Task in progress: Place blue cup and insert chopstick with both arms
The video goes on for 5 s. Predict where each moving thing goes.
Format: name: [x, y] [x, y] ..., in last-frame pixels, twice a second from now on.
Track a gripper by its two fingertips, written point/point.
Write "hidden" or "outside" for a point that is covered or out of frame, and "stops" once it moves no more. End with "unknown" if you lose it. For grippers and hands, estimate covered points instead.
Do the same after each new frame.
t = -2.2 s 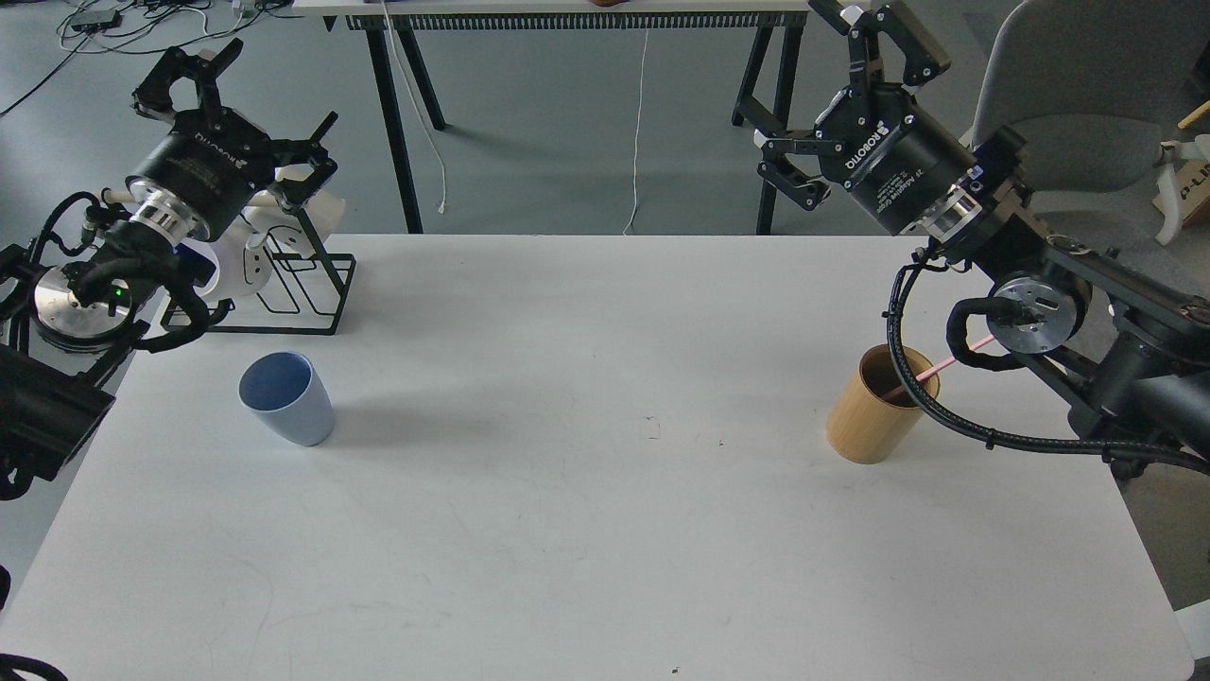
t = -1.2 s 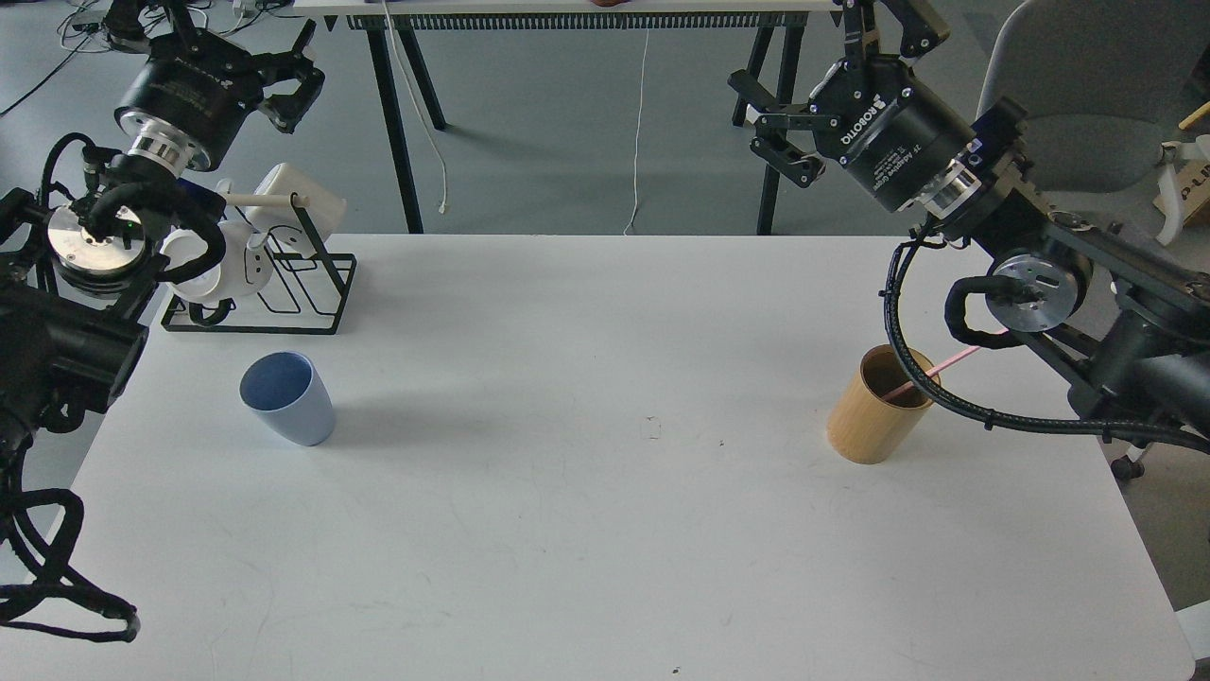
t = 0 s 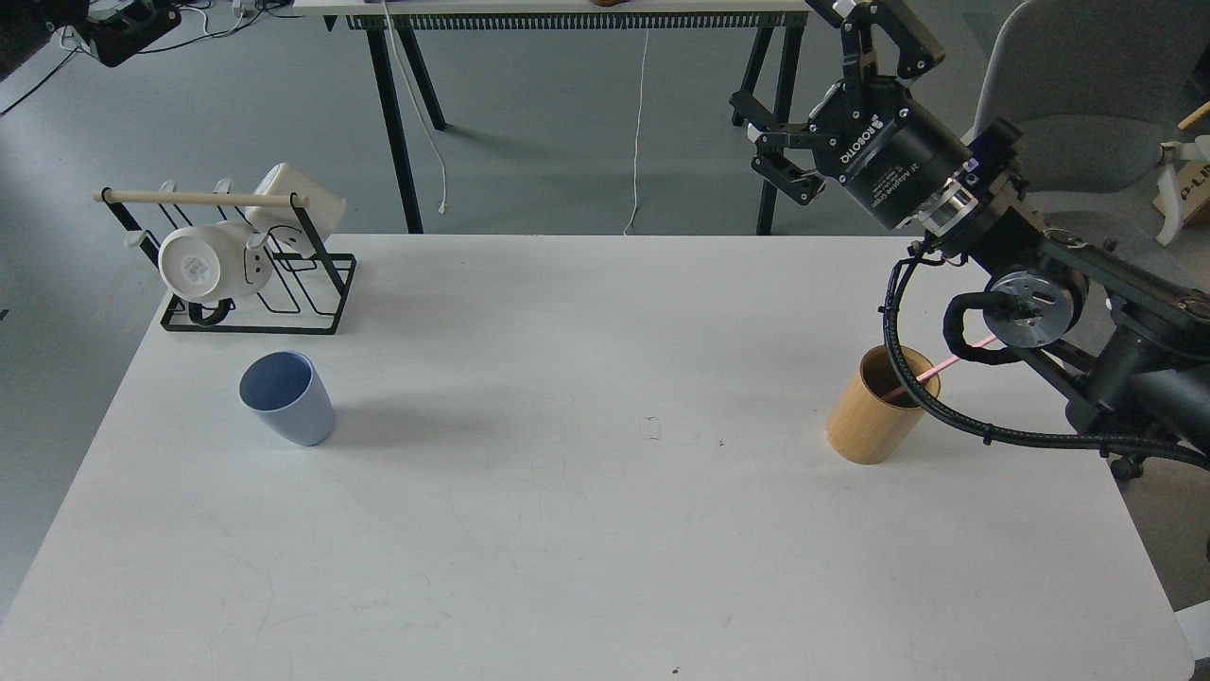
blue cup: [287, 397] [287, 397] [287, 397] [287, 397] [287, 397] [287, 397] [287, 397] [290, 397] [297, 391] [319, 378] [424, 358]
robot's left gripper: outside [292, 146]/[256, 175] [236, 280]/[170, 269] [241, 326]/[174, 311] [264, 357]/[199, 344] [274, 365]/[223, 356] [271, 366]/[233, 358] [253, 367]/[248, 366] [252, 364]/[251, 364] [271, 350]/[269, 349] [391, 318]/[389, 317]
robot's right gripper: outside/[739, 91] [809, 29]/[745, 123] [803, 45]/[741, 137] [806, 58]/[744, 148] [806, 65]/[745, 155] [807, 71]/[746, 160] [810, 84]/[749, 171] stops

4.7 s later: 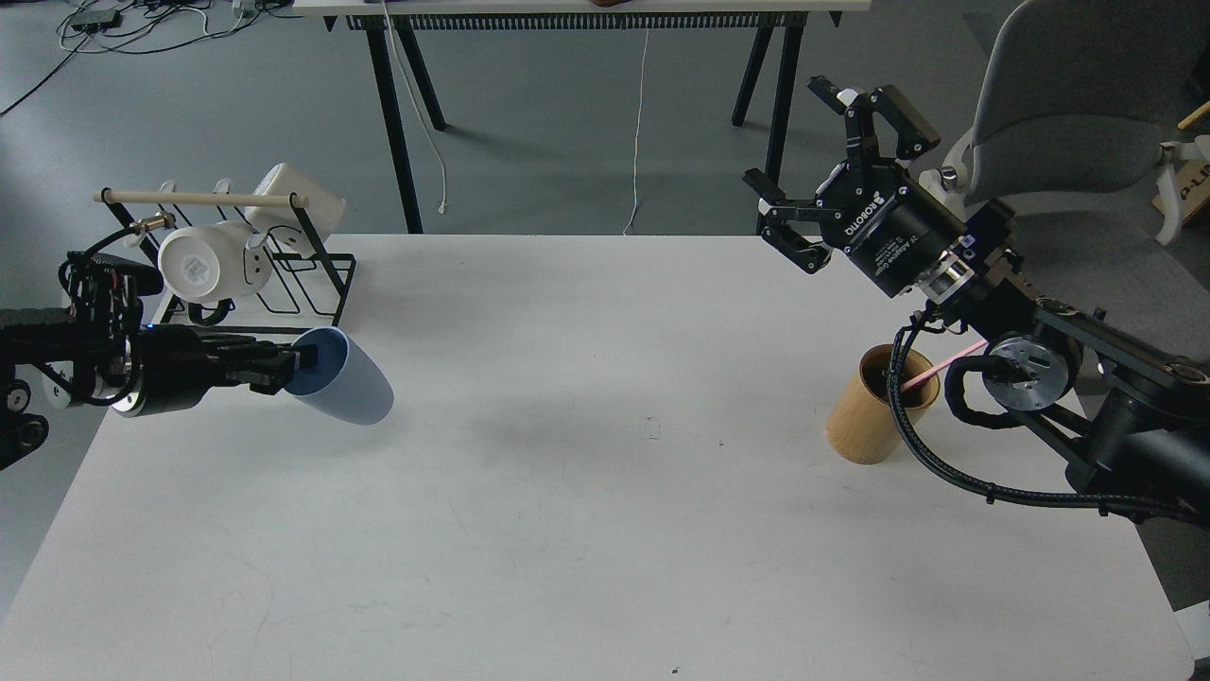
blue cup: [338, 375] [461, 351] [550, 373] [625, 404] [645, 412] stops
robot's left gripper: [296, 346]/[294, 346] [436, 309]/[434, 308] [517, 328]/[515, 326] [610, 366]/[608, 363] [633, 373]/[630, 369] [626, 373]/[621, 366] [631, 376]/[606, 344] [634, 298]/[586, 289] [626, 126]/[608, 173] [521, 50]/[530, 120] [525, 53]/[536, 124]
robot's right gripper: [812, 83]/[751, 170] [838, 49]/[772, 138] [865, 25]/[792, 115] [871, 26]/[797, 116] [875, 32]/[802, 120] [867, 37]/[795, 125] [867, 40]/[795, 128] outside/[787, 79] outside/[915, 42] [1131, 99]/[1174, 126] [1046, 262]/[1092, 280]

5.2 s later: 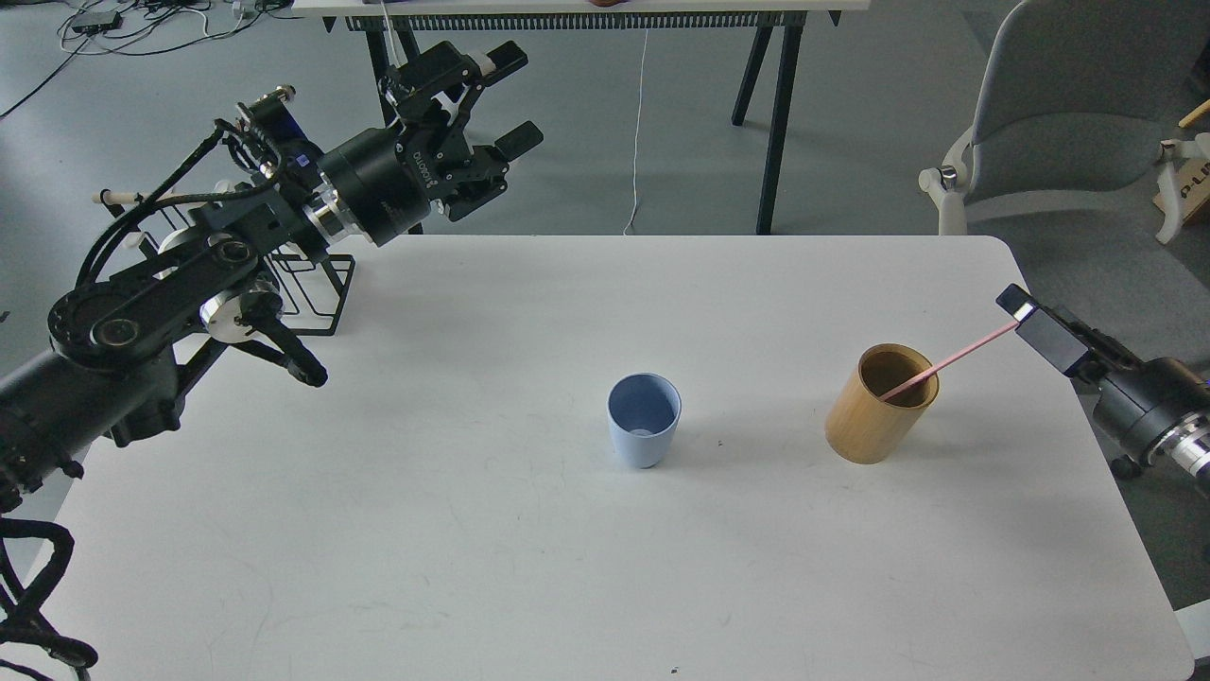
pink chopstick: [938, 369] [938, 369] [938, 369] [936, 368] [935, 366] [939, 337] [931, 253] [837, 205] [675, 237] [671, 294] [639, 336]
robot's left gripper: [519, 60]/[530, 131] [516, 63]/[527, 134] [516, 73]/[527, 143] [517, 74]/[528, 144] [511, 65]/[526, 137] [500, 66]/[519, 139] [495, 75]/[514, 148] [433, 124]/[450, 192] [426, 129]/[442, 196] stops
robot's right gripper: [1012, 293]/[1056, 310] [941, 322]/[971, 336] [952, 338]/[970, 346] [949, 340]/[959, 344] [934, 341]/[939, 343] [964, 333]/[967, 334] [1089, 250]/[1092, 252] [813, 178]/[816, 178] [675, 201]/[679, 199] [671, 263]/[675, 260] [630, 301]/[637, 295]

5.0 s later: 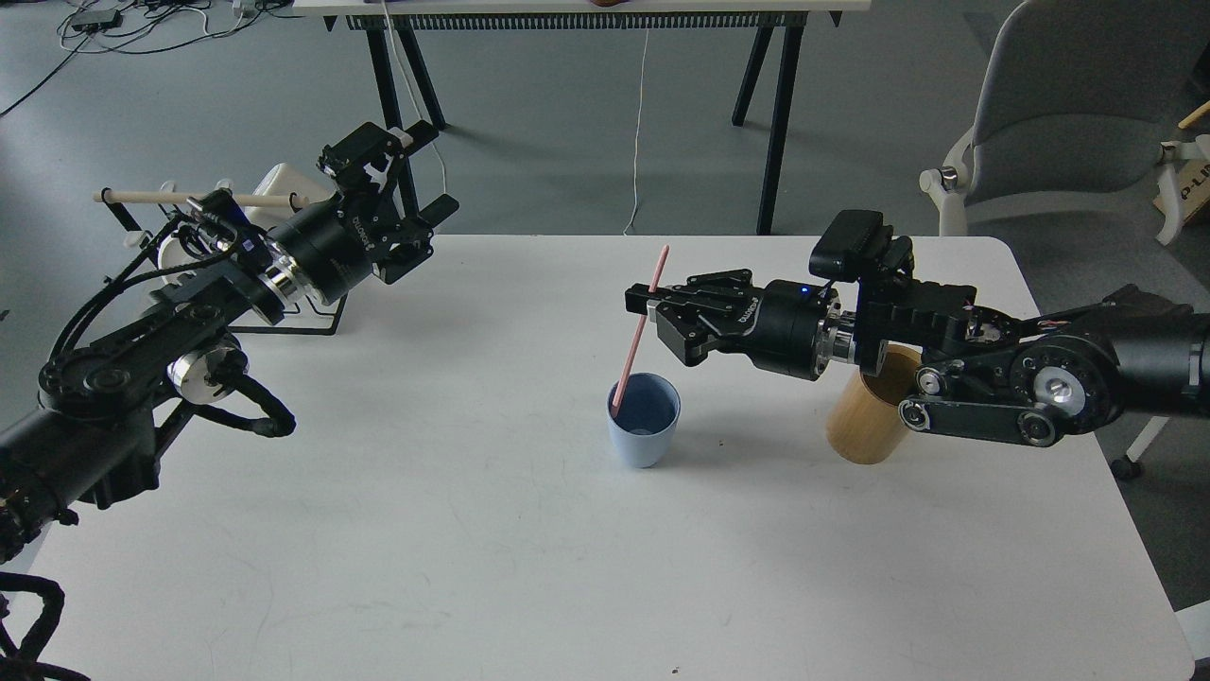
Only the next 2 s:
pink chopstick: [639, 333] [635, 363] [620, 369] stops
robot's left gripper: [430, 134]/[446, 201] [430, 136]/[446, 202] [394, 77]/[425, 150] [302, 27]/[357, 104] unknown
robot's right gripper: [632, 302]/[638, 296] [625, 317]/[668, 279] [762, 43]/[783, 95] [815, 45]/[734, 136] unknown

